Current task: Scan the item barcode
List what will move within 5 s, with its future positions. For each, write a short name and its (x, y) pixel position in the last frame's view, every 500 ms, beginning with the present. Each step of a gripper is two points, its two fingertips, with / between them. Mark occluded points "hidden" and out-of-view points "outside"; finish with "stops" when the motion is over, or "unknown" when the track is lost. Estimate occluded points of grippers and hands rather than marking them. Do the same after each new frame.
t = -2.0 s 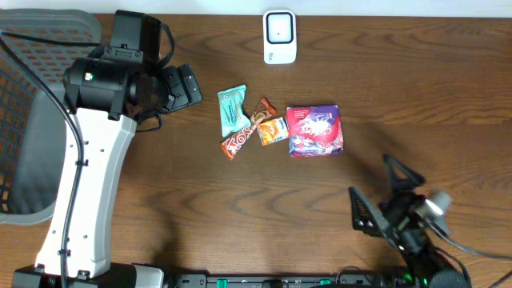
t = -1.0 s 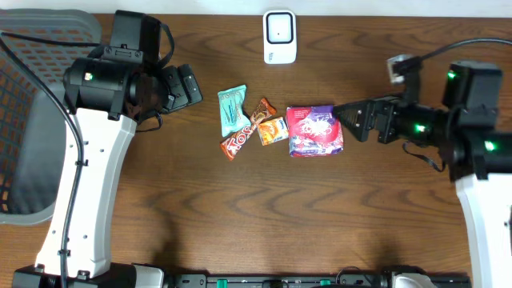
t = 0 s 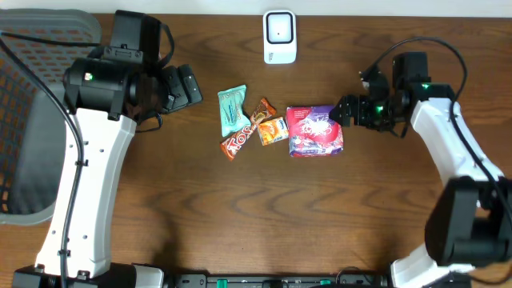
pink and purple pack: (314, 130) (342, 130) (370, 129) (398, 128) (358, 128) (335, 122) (335, 122) (337, 124) (338, 126) (338, 126) (351, 122)
robot's right gripper: (330, 116)/(356, 120) (322, 130)/(331, 133) (375, 102)/(376, 102) (411, 120)/(411, 120) (334, 107)/(357, 105) (346, 86)/(387, 86) (351, 110)/(351, 110) (352, 116)/(354, 117) (362, 93)/(385, 101) (350, 127)/(365, 133) (368, 121)/(368, 121)

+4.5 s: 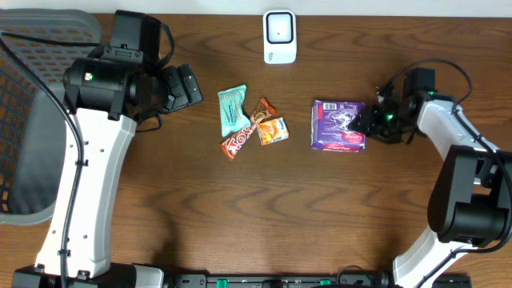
pink and purple pack: (338, 126) (351, 122) (369, 114) (365, 113) (346, 117) (327, 120) (313, 97) (304, 57) (294, 16) (362, 28) (429, 41)
robot's right gripper: (350, 127)/(365, 133) (368, 121)/(368, 121) (408, 103)/(408, 103) (330, 114)/(345, 111) (321, 71)/(359, 68) (338, 96)/(362, 103) (327, 129)/(336, 134) (322, 86)/(323, 87) (300, 24)/(302, 25) (291, 39)/(292, 40) (412, 34)/(413, 36)

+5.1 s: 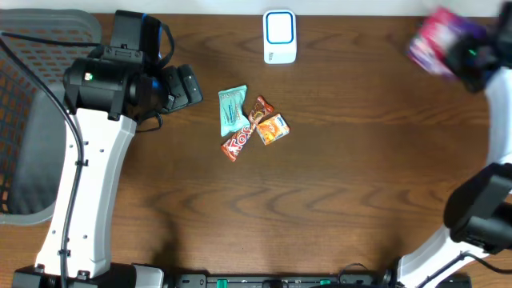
pink and purple pack: (442, 43) (461, 71) (477, 93) (490, 111) (498, 120) stops
small orange packet: (273, 129) (273, 129) (273, 129) (273, 129) (273, 129) (274, 132) (278, 139) (280, 142) (280, 144) (283, 143) (288, 139)
robot's right gripper: (445, 52)/(447, 54) (475, 101)/(476, 103) outside (474, 72)/(484, 101) (347, 85)/(368, 99) (273, 102)/(291, 101) (284, 138)/(288, 137) (275, 130)/(302, 128) (272, 133)/(292, 125) (279, 145)/(279, 145) (290, 138)/(290, 138)

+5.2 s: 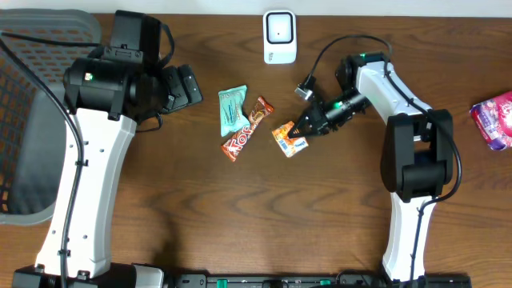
small orange packet: (290, 139) (303, 57) hidden hidden (462, 95) (457, 106) (454, 112) stops
red candy bar: (247, 129) (247, 129) (247, 129) (247, 129) (247, 129) (247, 129) (247, 129) (247, 129) (257, 133) (275, 139) (285, 143)
teal packet: (233, 110) (233, 110) (233, 110) (233, 110) (233, 110) (233, 110) (233, 110) (233, 110) (240, 115) (251, 121) (258, 126)
robot's right gripper: (290, 135)/(290, 135) (306, 51)/(306, 51) (290, 21)/(291, 21) (367, 20)/(367, 20) (469, 79)/(470, 79) (427, 84)/(461, 101) (316, 79)/(340, 93) (240, 123)/(260, 127) (253, 131)/(253, 131) (295, 140)/(303, 143) (298, 144)/(304, 145)

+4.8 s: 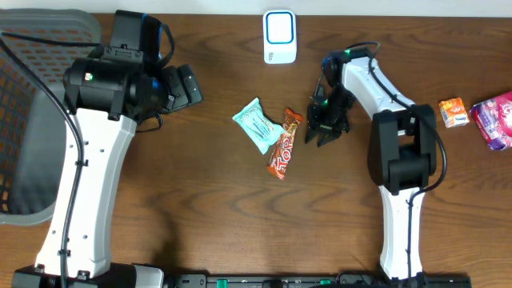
red candy bar: (285, 143) (285, 143) (285, 143) (285, 143) (285, 143) (291, 146) (290, 137) (289, 137) (289, 167) stops
teal packet: (258, 126) (258, 126) (247, 123) (229, 118) stops
robot's right gripper: (307, 143)/(317, 145) (292, 141)/(298, 142) (267, 124)/(277, 124) (231, 126)/(242, 127) (274, 139)/(290, 138) (284, 146)/(295, 146) (285, 140)/(285, 140) (286, 140)/(286, 140) (319, 139)/(328, 145) (298, 151)/(298, 151) (288, 159)/(288, 159)

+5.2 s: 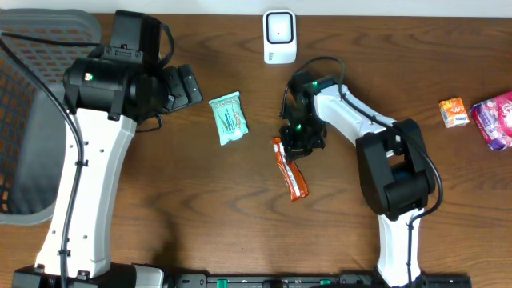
red candy bar: (290, 168) (294, 169) (294, 169) (294, 169) (290, 162) (293, 141) (298, 143) (303, 151) (299, 153) (294, 130) (290, 82)
robot's right gripper: (289, 160)/(289, 160) (301, 145)/(310, 144) (286, 165)/(300, 162) (283, 159)/(294, 158) (292, 160)/(292, 160) (288, 123)/(288, 123) (318, 131)/(325, 138) (309, 135)/(325, 141) (298, 146)/(310, 149) (294, 149)/(294, 149) (290, 51)/(290, 51)

